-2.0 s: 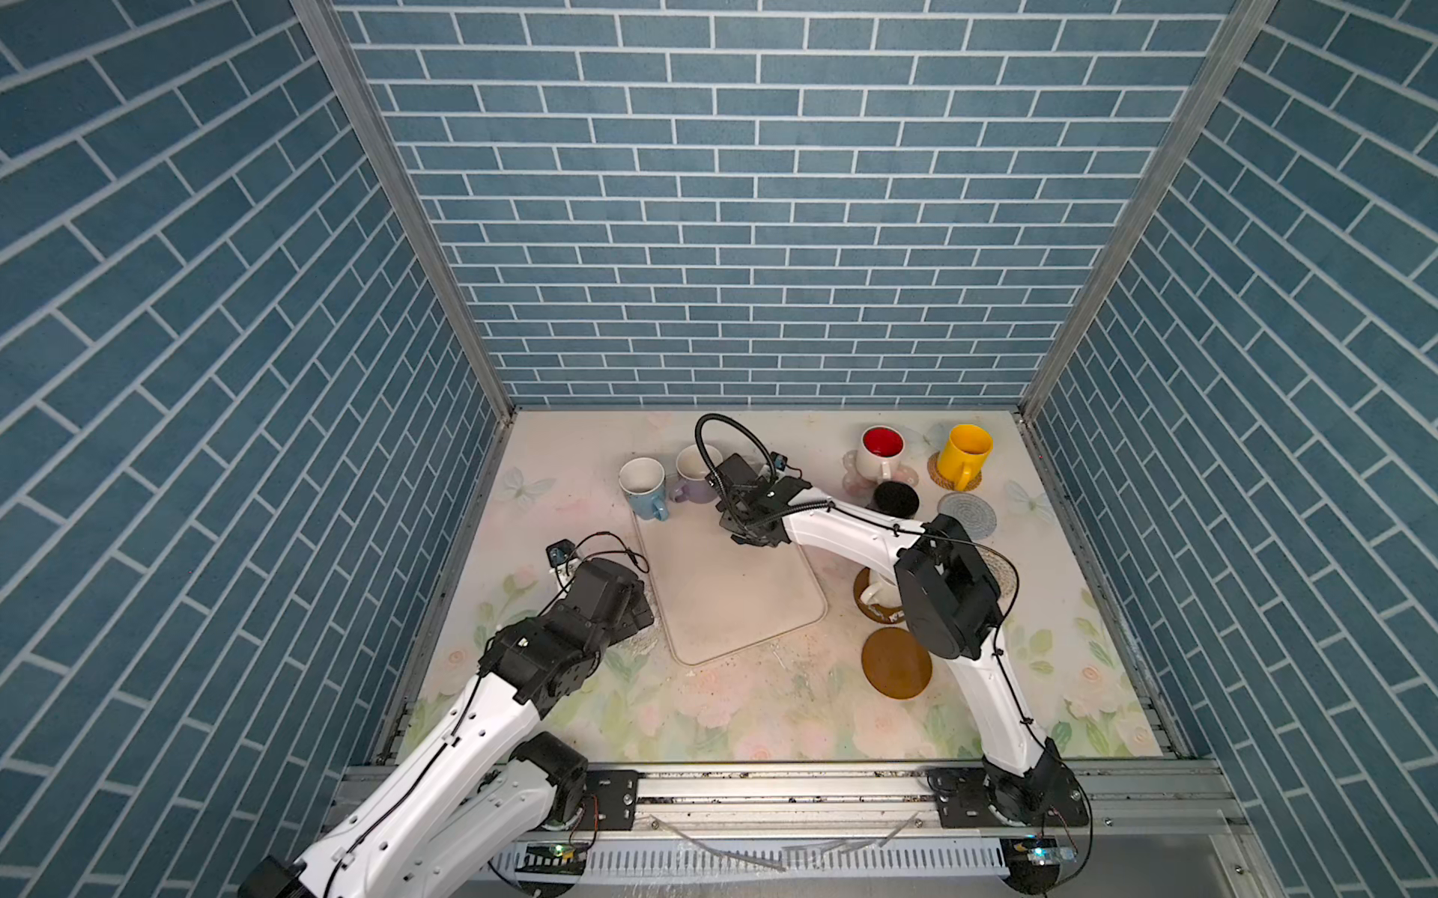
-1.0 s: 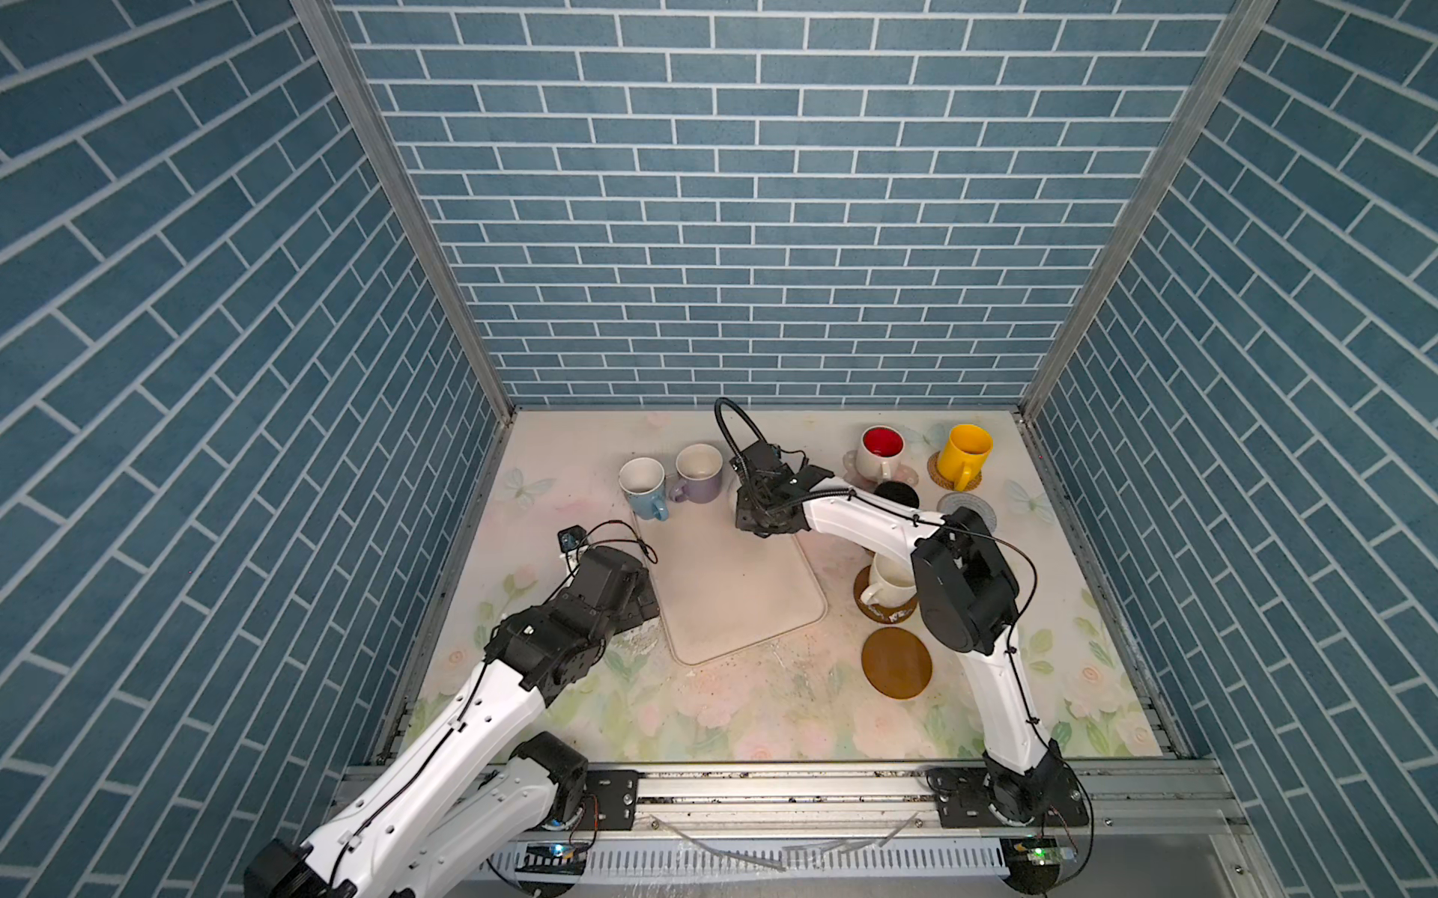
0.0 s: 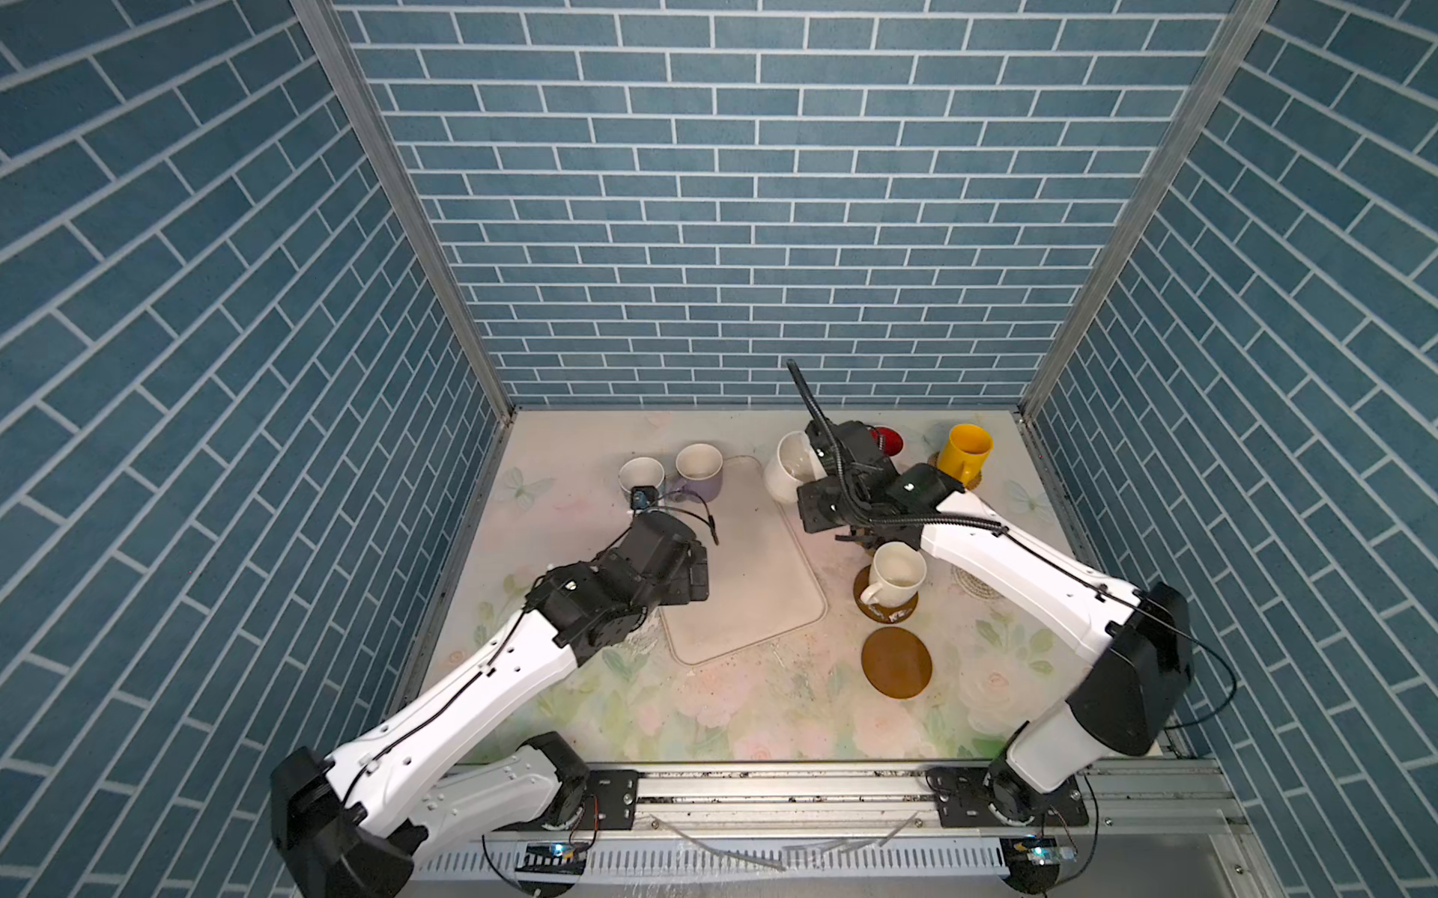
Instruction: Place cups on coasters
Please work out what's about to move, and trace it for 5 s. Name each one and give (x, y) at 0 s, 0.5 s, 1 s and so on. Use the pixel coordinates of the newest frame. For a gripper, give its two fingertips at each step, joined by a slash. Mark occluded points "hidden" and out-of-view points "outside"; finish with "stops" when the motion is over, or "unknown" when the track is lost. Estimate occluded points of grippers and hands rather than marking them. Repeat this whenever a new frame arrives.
white mug: (795, 469) (888, 484) (943, 493) (972, 498) (984, 501) (981, 501) (980, 501) (980, 501) (980, 501) (980, 501) hidden
robot's left gripper: (636, 563)/(700, 561) (701, 531)/(764, 537) (740, 512)/(800, 521) (773, 501)/(830, 514) (777, 490)/(830, 502) (784, 485)/(836, 495) (786, 483)/(837, 493) (785, 485)/(836, 495) (767, 477)/(820, 487) (714, 498)/(766, 503) (651, 525)/(697, 520)
robot's right gripper: (803, 501)/(813, 499) (898, 512)/(909, 512) (956, 535)/(966, 538) (975, 532)/(985, 537) (971, 544)/(980, 548) (974, 522)/(984, 526) (973, 522)/(982, 525) (967, 521)/(983, 526) (964, 499)/(998, 511) (956, 482)/(999, 496) (905, 505)/(946, 511)

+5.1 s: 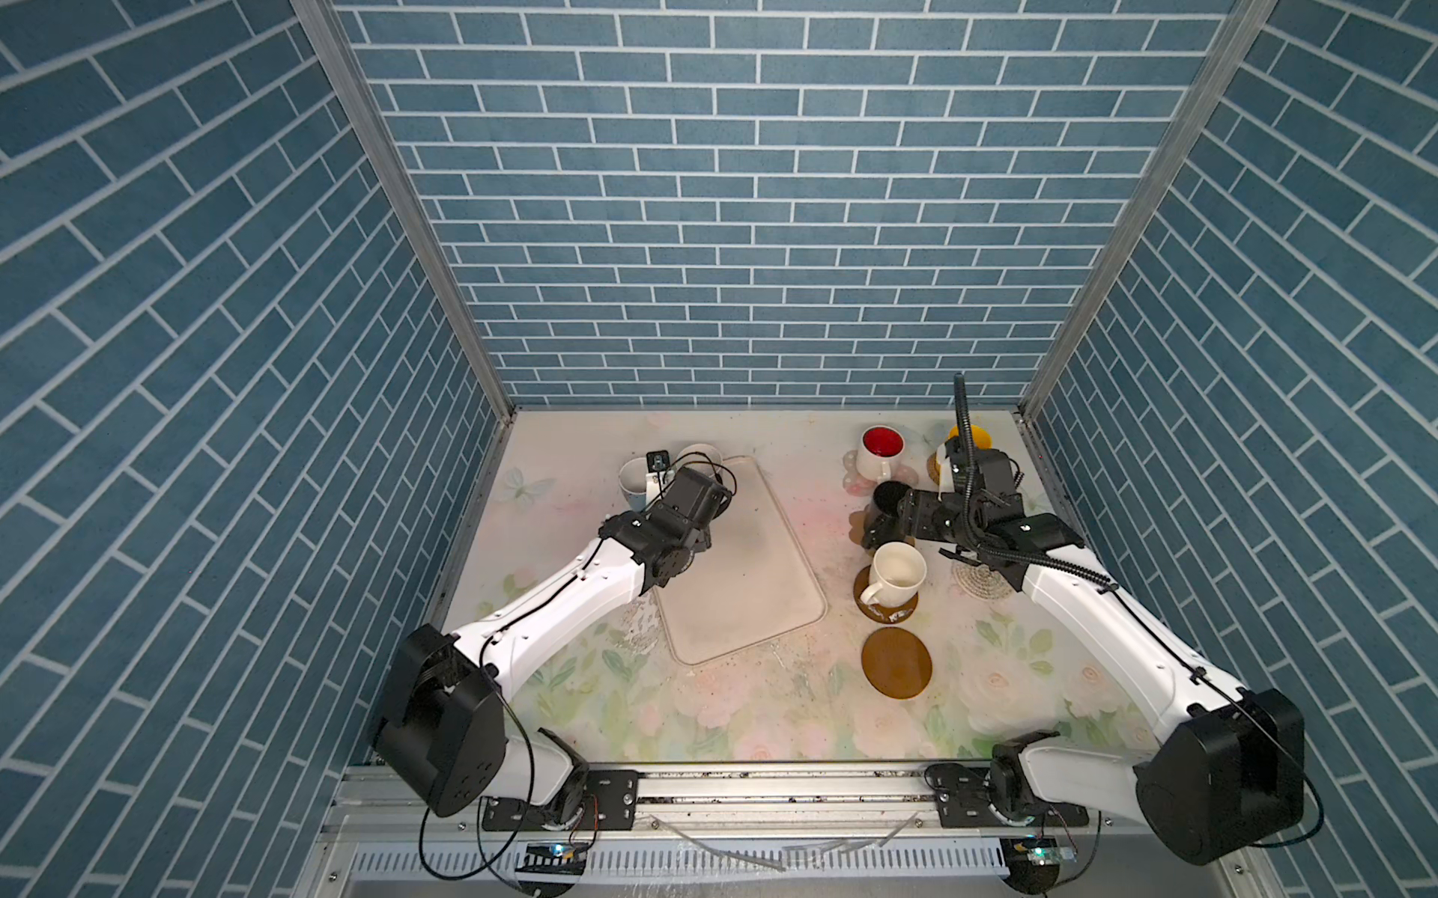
light blue mug: (645, 487) (645, 487) (645, 487) (645, 487) (645, 487) (645, 487) hidden hidden (769, 520) (835, 564) (873, 609)
robot's left gripper: (643, 524)/(689, 518) (634, 530)/(671, 523) (639, 517)/(672, 509) (641, 509)/(665, 503) (645, 511)/(659, 508) (647, 510)/(655, 508) (647, 503)/(655, 502) (680, 510)/(689, 511) (752, 536)/(760, 539) (808, 579)/(815, 585) (840, 622)/(846, 631)
robot's right gripper: (899, 506)/(939, 511) (883, 497)/(920, 501) (876, 499)/(906, 501) (871, 504)/(897, 505) (871, 504)/(897, 505) (871, 504)/(898, 505) (868, 507)/(908, 509) (905, 492)/(946, 500) (927, 497)/(968, 509) (939, 496)/(977, 513) (943, 487)/(979, 506)

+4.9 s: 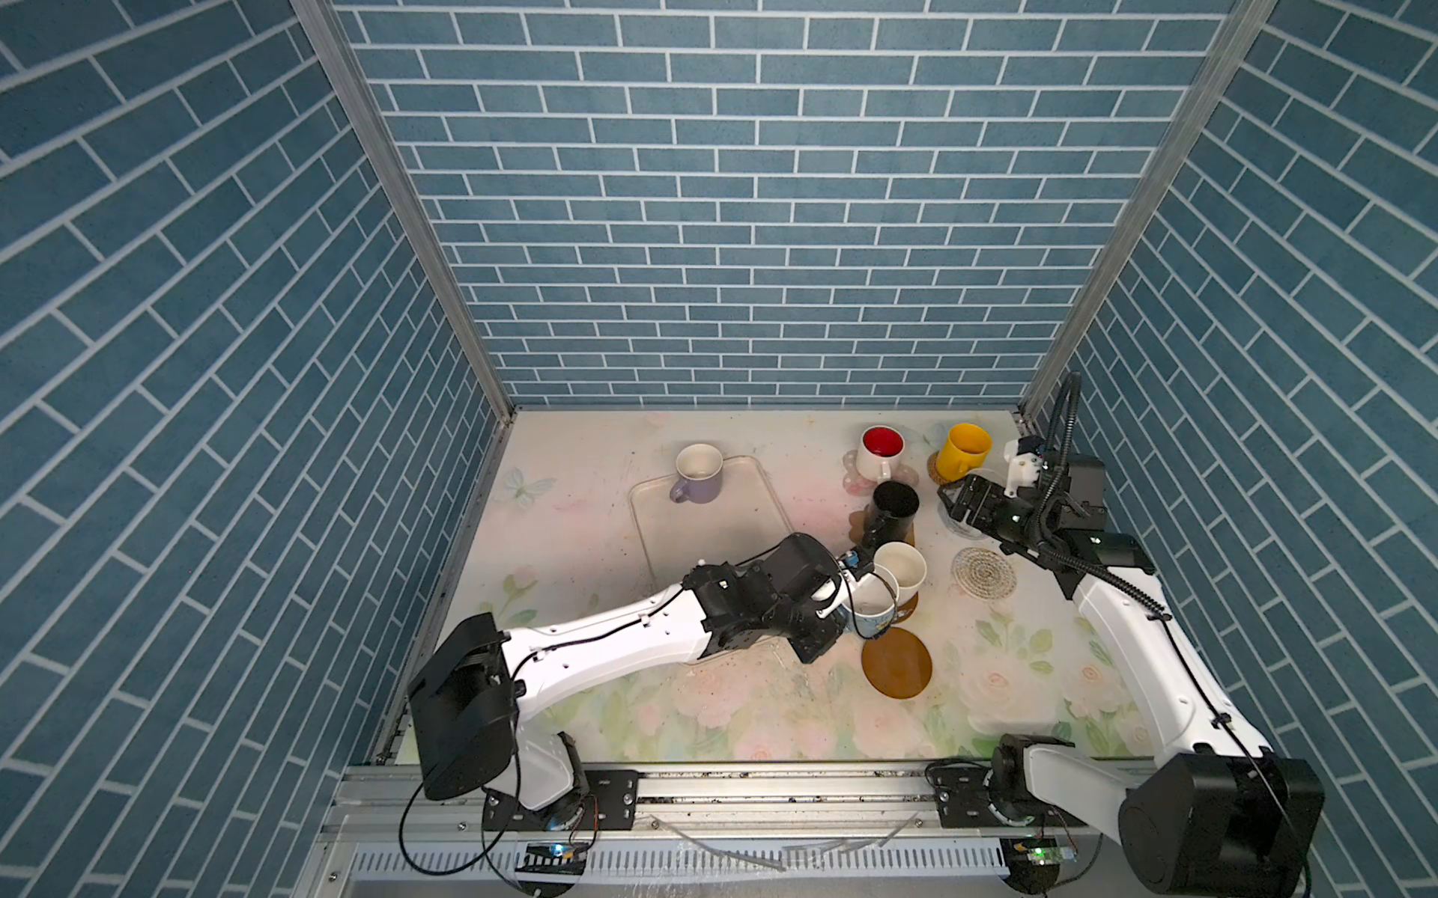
light blue mug: (867, 604) (896, 629) (908, 644) stops
robot's left gripper: (838, 617)/(844, 625) (865, 635)/(870, 644) (875, 652)/(879, 661) (876, 653)/(881, 662) (877, 645)/(887, 666) (871, 619)/(893, 666) (839, 580)/(869, 633) (721, 508)/(767, 531) (652, 500)/(665, 499) (656, 488)/(657, 488) (668, 491)/(669, 491)
robot's right gripper: (942, 489)/(978, 507) (944, 487)/(980, 506) (947, 485)/(983, 505) (946, 488)/(981, 507) (947, 488)/(981, 508) (949, 491)/(985, 511) (953, 497)/(988, 518) (907, 496)/(947, 508) (844, 496)/(885, 499) (830, 487)/(869, 488) (822, 486)/(861, 486)

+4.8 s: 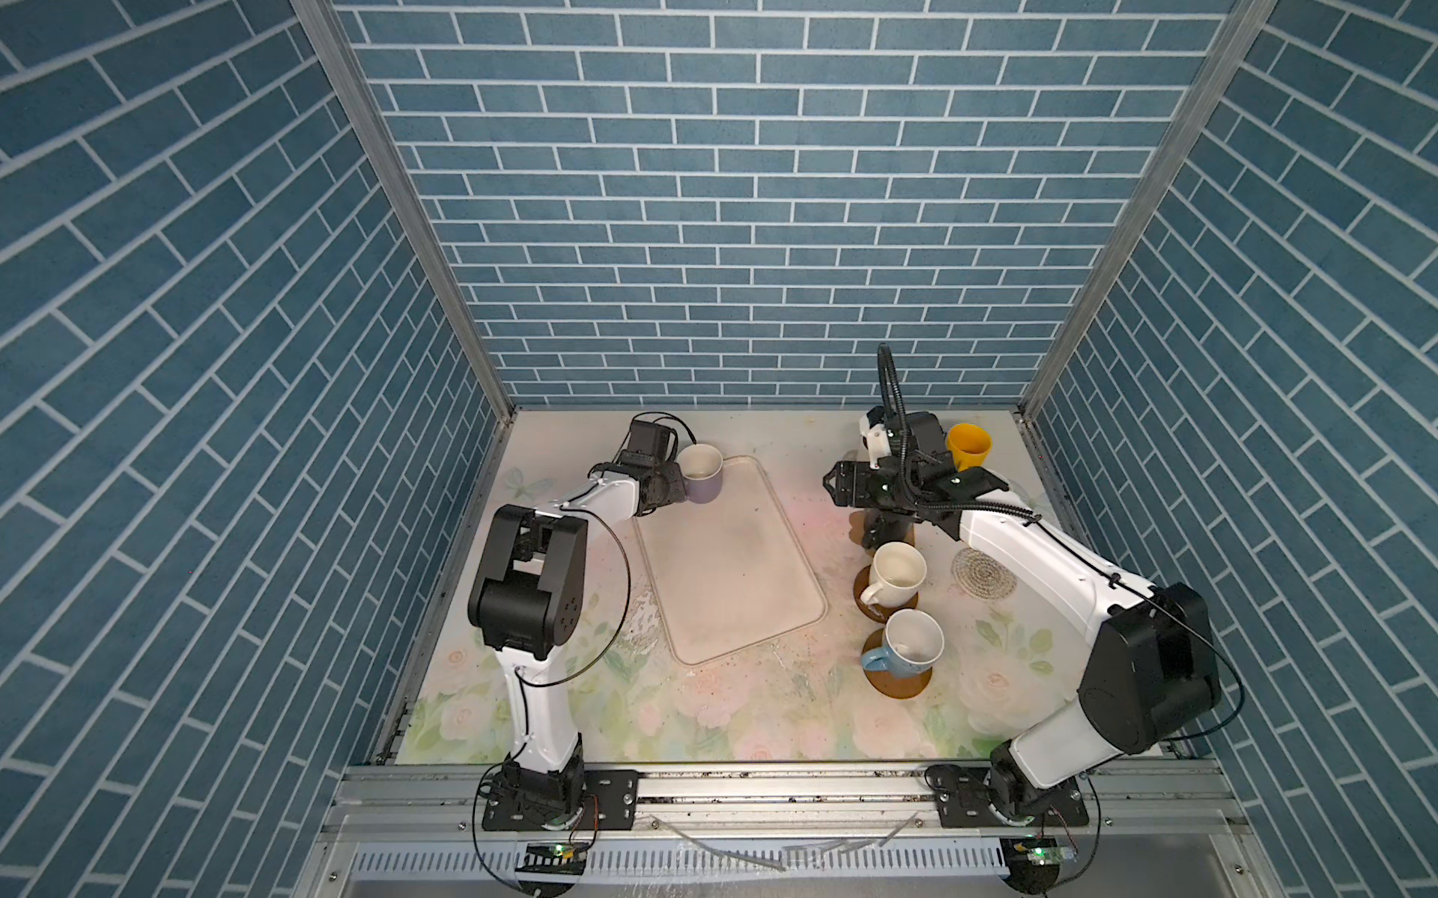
lavender mug: (699, 471) (705, 475) (710, 479) (712, 480) (712, 480) (711, 479) (711, 478) (716, 477) (720, 475) (730, 474) (764, 475)
robot's left gripper: (665, 488)/(666, 487) (682, 503)/(683, 503) (710, 507)/(711, 506) (698, 484)/(706, 483) (645, 528)/(685, 521) (622, 553)/(679, 542) (616, 571)/(673, 559) (616, 570)/(673, 559) (615, 572)/(673, 560) (620, 574)/(678, 564) (641, 561)/(701, 556)
robot's right gripper: (824, 481)/(863, 482) (818, 487)/(856, 487) (815, 487)/(853, 487) (796, 483)/(832, 482) (743, 491)/(775, 485) (716, 501)/(745, 494) (711, 501)/(733, 496) (721, 503)/(732, 500) (724, 504)/(731, 502) (734, 493)/(741, 491) (767, 498)/(775, 495)

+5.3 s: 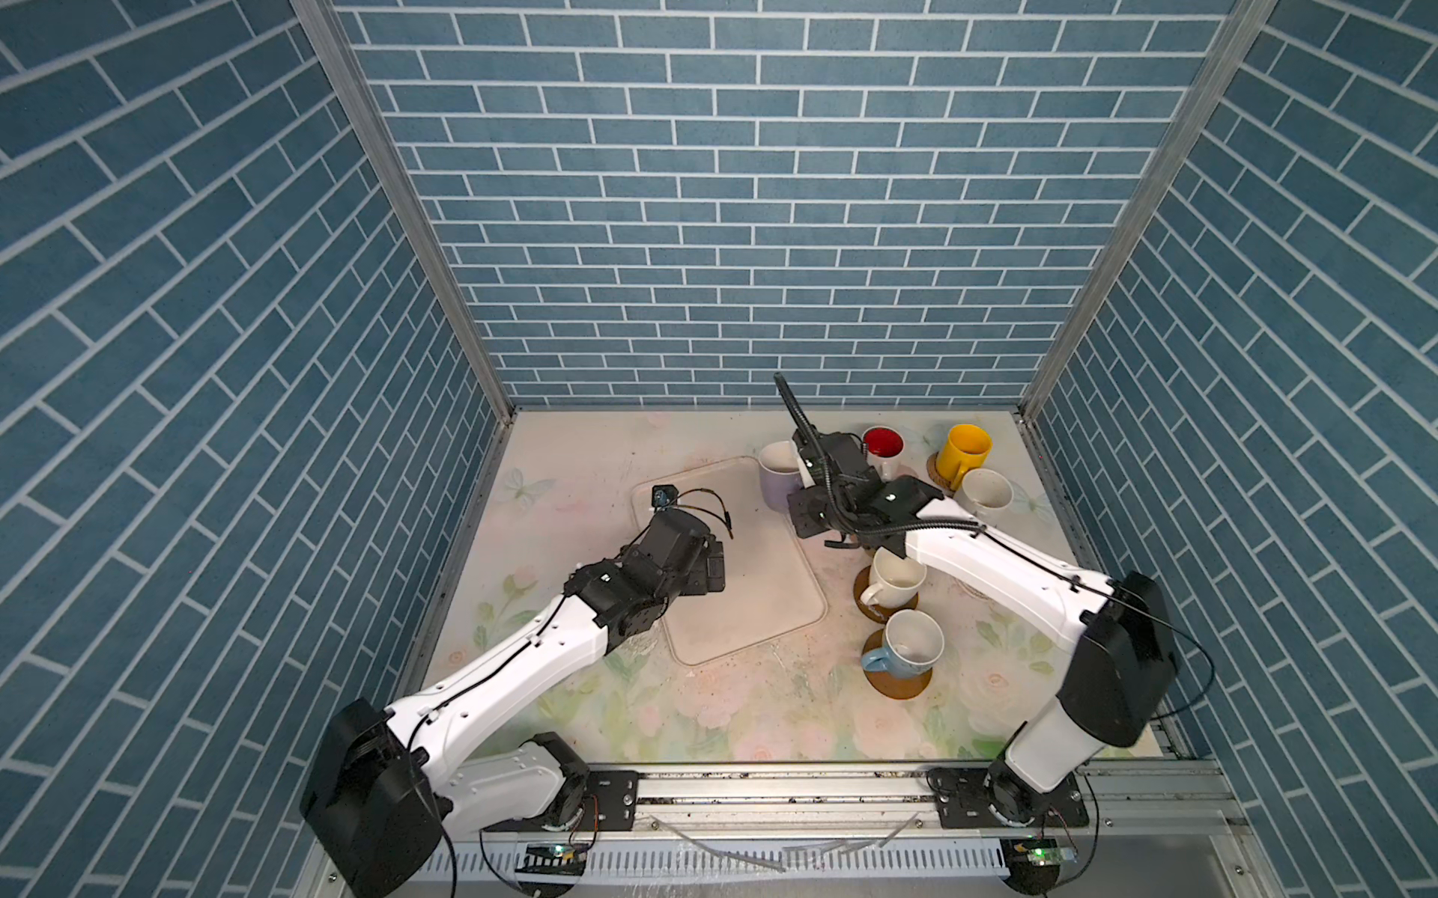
lavender mug: (782, 476) (885, 476) (973, 501) (1013, 526) (1013, 535) (1008, 542) (1001, 549) stops
robot's left gripper: (656, 555)/(716, 553) (687, 541)/(746, 543) (696, 538)/(755, 543) (696, 534)/(755, 538) (682, 537)/(740, 538) (681, 537)/(738, 537) (679, 540)/(736, 539) (677, 543)/(733, 542) (673, 550)/(729, 549) (670, 550)/(727, 548) (654, 543)/(712, 538)
robot's right gripper: (797, 501)/(805, 498) (893, 507)/(902, 506) (973, 531)/(982, 533) (1013, 563)/(1022, 567) (1012, 562)/(1021, 566) (1008, 566)/(1017, 571) (996, 569)/(1004, 573) (989, 569)/(997, 574) (983, 571)/(993, 577) (975, 565)/(995, 577) (969, 555)/(1009, 579)

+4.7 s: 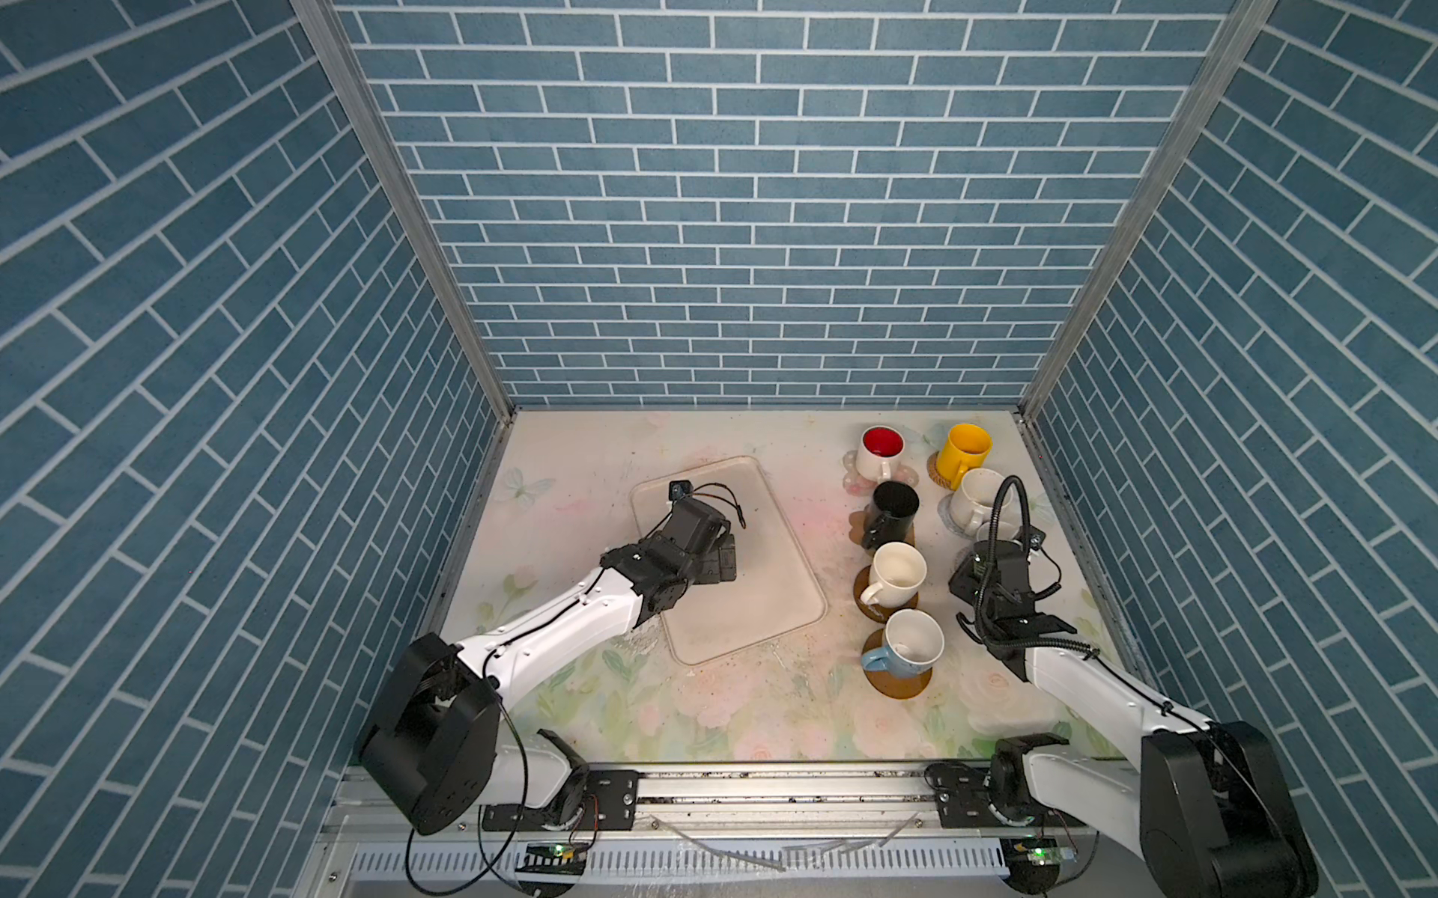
robot's left gripper: (669, 551)/(726, 548) (644, 535)/(703, 528) (595, 512)/(659, 504) (546, 524)/(606, 515) (545, 527)/(602, 523) (540, 525)/(596, 518) (536, 538)/(592, 529) (551, 535)/(607, 530) (562, 523)/(617, 524) stops
robot's right gripper: (968, 562)/(999, 580) (966, 553)/(1012, 577) (962, 510)/(1022, 526) (952, 528)/(1012, 534) (967, 529)/(1025, 541) (969, 526)/(1027, 538) (970, 530)/(1029, 542) (970, 532)/(1030, 545) (965, 534)/(1024, 544) (956, 527)/(1015, 531) (965, 513)/(1021, 519)

